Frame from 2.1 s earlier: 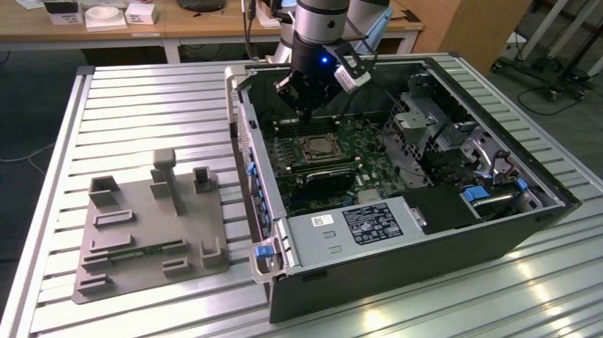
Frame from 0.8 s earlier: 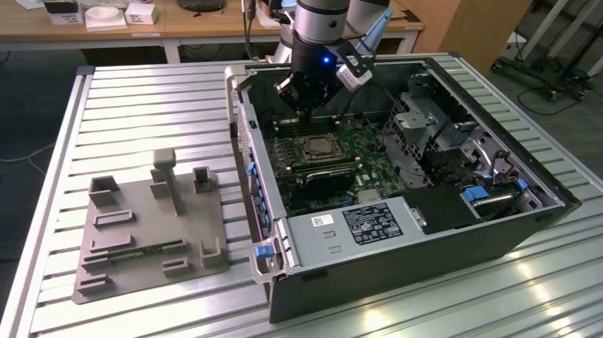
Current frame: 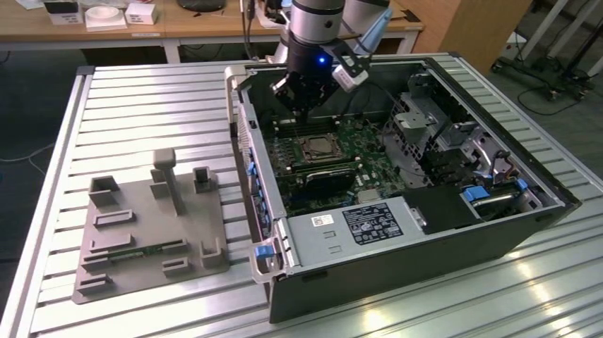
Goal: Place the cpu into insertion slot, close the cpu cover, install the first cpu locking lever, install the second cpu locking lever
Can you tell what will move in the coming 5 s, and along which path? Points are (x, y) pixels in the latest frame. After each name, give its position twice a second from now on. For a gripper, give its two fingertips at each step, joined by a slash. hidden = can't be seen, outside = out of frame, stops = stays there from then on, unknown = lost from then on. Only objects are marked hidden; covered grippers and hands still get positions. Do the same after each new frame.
metal cpu locking lever: (296, 131) (296, 131) (296, 131) (296, 131) (296, 130) (296, 130) (296, 130) (296, 130) (298, 129) (304, 128) (309, 127)
gripper: (301, 126)/(301, 126) (296, 127)/(296, 127) (293, 128)/(293, 128) (291, 128)/(291, 128) (290, 128)/(290, 128) (289, 126)/(289, 126) (289, 125)/(289, 125) (288, 123)/(288, 123) (290, 122)/(290, 122) (294, 121)/(294, 121) (298, 120)/(298, 120)

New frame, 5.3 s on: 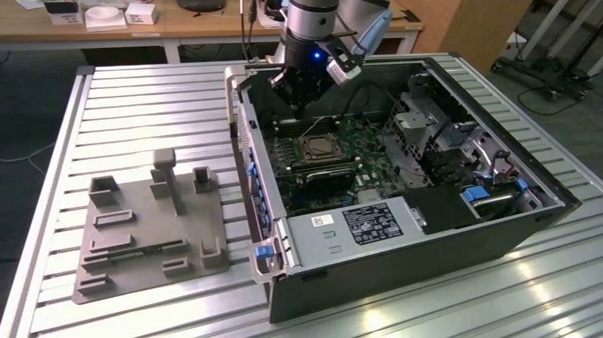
gripper: (299, 120)/(299, 120) (303, 120)/(303, 120) (307, 119)/(307, 119) stops

